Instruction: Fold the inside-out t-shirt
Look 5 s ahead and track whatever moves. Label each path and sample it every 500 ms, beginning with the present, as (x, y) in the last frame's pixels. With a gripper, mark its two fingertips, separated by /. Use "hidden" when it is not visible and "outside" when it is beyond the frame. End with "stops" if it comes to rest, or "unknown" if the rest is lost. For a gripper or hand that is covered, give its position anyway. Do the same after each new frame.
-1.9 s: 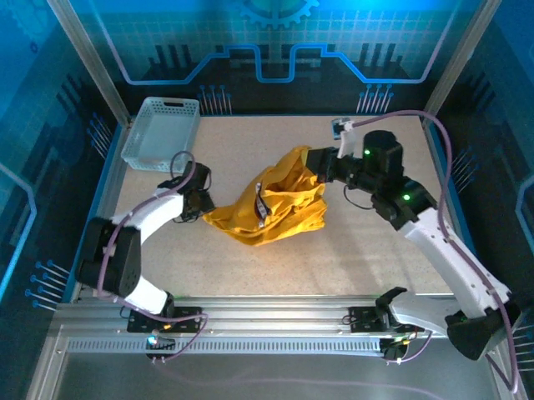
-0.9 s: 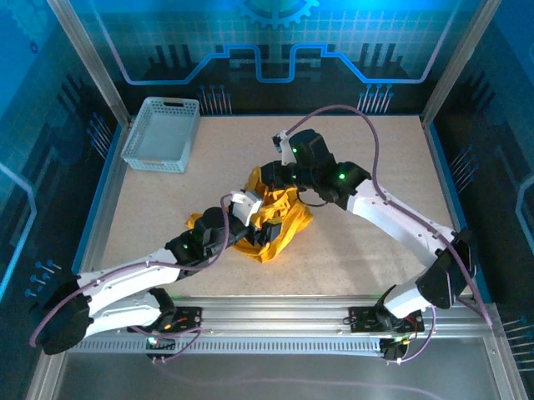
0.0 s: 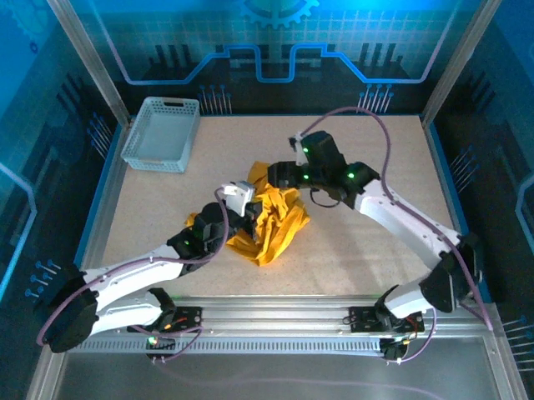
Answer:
yellow t-shirt: (259, 215) (258, 217) (250, 207) (285, 207) (286, 223) (288, 226) (290, 225) stops
robot's left gripper: (261, 197)/(261, 197) (251, 197)/(252, 197) (225, 185)/(225, 185) (216, 193)/(216, 193) (224, 223)/(224, 223) (225, 221)/(225, 221) (227, 221)/(227, 221) (237, 227)/(237, 227) (245, 229)/(245, 229) (244, 226)/(245, 226) (240, 223)/(240, 223)
robot's right gripper: (271, 174)/(291, 173) (282, 224)/(303, 223) (311, 199)/(311, 199) (372, 176)/(373, 176) (300, 205)/(323, 201) (271, 231)/(286, 223) (300, 197)/(301, 197) (304, 211)/(319, 208) (267, 225)/(281, 217) (258, 234)/(267, 230) (271, 213)/(271, 213)

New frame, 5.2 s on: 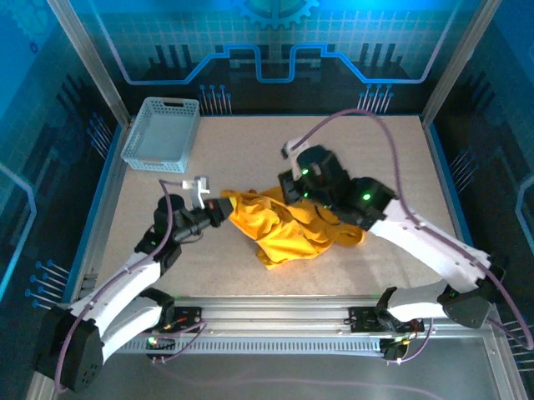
yellow t-shirt: (292, 223) (265, 218) (259, 223) stops
robot's left gripper: (235, 199)/(235, 199) (235, 183)/(236, 183) (217, 229)/(219, 229) (204, 240)/(217, 234) (207, 234)/(217, 229) (209, 234)/(215, 230) (209, 235)/(215, 232) (209, 235)/(215, 232) (210, 235)/(213, 234) (213, 218)/(214, 218) (226, 201)/(227, 201)
robot's right gripper: (283, 176)/(284, 175) (279, 188)/(289, 182) (262, 227)/(277, 219) (251, 220)/(266, 209) (237, 230)/(245, 224) (243, 260)/(250, 253) (234, 230)/(242, 225) (234, 239)/(240, 235) (241, 226)/(242, 226) (274, 201)/(274, 201) (264, 206)/(269, 202)

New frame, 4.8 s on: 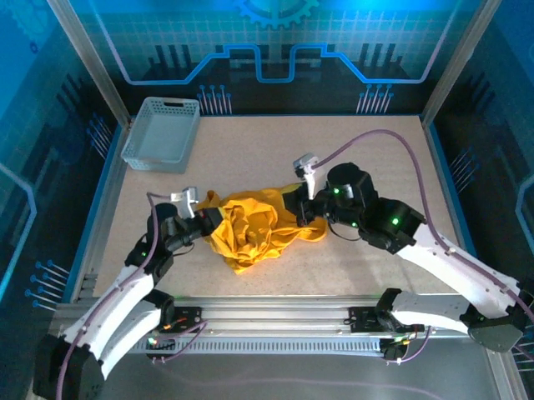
robot's left gripper: (223, 210)/(223, 210) (224, 216)/(224, 216) (222, 221)/(223, 220) (220, 215)/(221, 215) (221, 221)/(222, 221) (235, 186)/(236, 186) (221, 213)/(223, 213) (217, 228)/(218, 228) (218, 226)/(219, 226) (218, 223)/(219, 223) (222, 210)/(223, 210)
robot's right gripper: (282, 194)/(282, 194) (249, 234)/(261, 228) (238, 238)/(240, 237) (265, 196)/(265, 195) (275, 214)/(276, 214) (291, 188)/(291, 187) (249, 226)/(255, 221) (266, 219)/(277, 213) (263, 224)/(274, 220) (273, 220)/(273, 220) (284, 202)/(285, 201)

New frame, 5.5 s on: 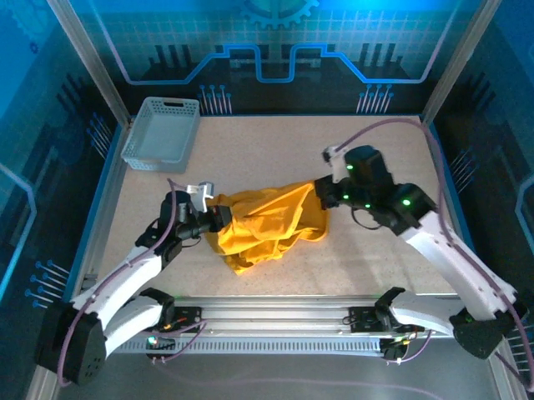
yellow t-shirt: (265, 221) (265, 222) (266, 223) (267, 222) (268, 222) (288, 218) (290, 218) (291, 216) (255, 150) (274, 212) (275, 217)
robot's left gripper: (232, 211)/(233, 211) (245, 211)/(246, 211) (244, 214)/(245, 214) (243, 215)/(244, 214) (235, 214)/(241, 213) (205, 198)/(221, 192) (221, 206)/(234, 198) (230, 179)/(231, 179) (160, 91)/(161, 90) (278, 202)/(278, 202) (282, 217)/(302, 220)
robot's right gripper: (317, 184)/(317, 184) (326, 207)/(331, 207) (294, 227)/(313, 220) (296, 239)/(310, 234) (303, 223)/(303, 223) (374, 206)/(374, 207) (367, 216)/(368, 216) (378, 190)/(379, 191) (388, 109)/(388, 109) (365, 176)/(365, 176) (343, 185)/(365, 189)

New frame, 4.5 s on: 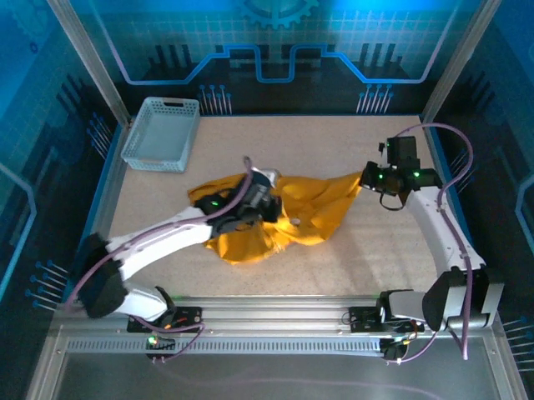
robot's left gripper: (279, 204)/(279, 204) (280, 216)/(300, 219) (229, 219)/(250, 216) (250, 226)/(265, 224) (257, 246)/(257, 246) (246, 267)/(254, 266) (253, 247)/(267, 249) (257, 253)/(272, 255) (258, 246)/(270, 247) (263, 249)/(266, 250) (262, 236)/(262, 236)
robot's right gripper: (365, 177)/(366, 177) (342, 185)/(364, 189) (313, 232)/(334, 232) (309, 240)/(330, 240) (306, 235)/(327, 235) (292, 248)/(313, 245) (302, 253)/(324, 251) (309, 248)/(328, 246) (304, 245)/(325, 243) (307, 249)/(320, 249) (314, 242)/(315, 242)

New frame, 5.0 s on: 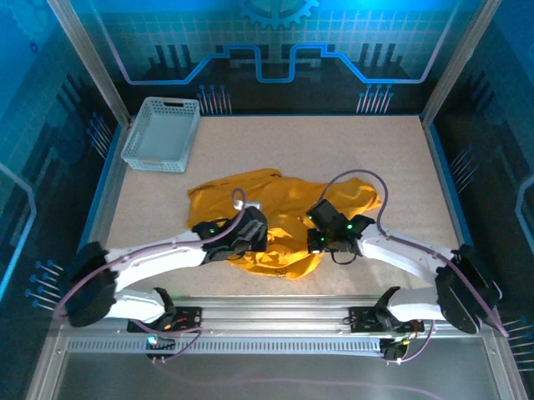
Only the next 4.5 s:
robot's left gripper: (262, 235)/(262, 235) (242, 204)/(242, 204) (234, 213)/(249, 212) (265, 235)/(279, 237) (270, 234)/(279, 235) (278, 222)/(278, 222) (282, 189)/(282, 189) (254, 266)/(255, 266) (258, 244)/(271, 246) (270, 245)/(276, 245)
robot's right gripper: (315, 241)/(315, 241) (316, 213)/(317, 213) (312, 225)/(312, 225) (312, 222)/(313, 221) (314, 226)/(315, 226) (317, 227)/(318, 227) (334, 202)/(334, 202) (326, 248)/(327, 248) (321, 247)/(321, 247) (322, 248)/(322, 248)

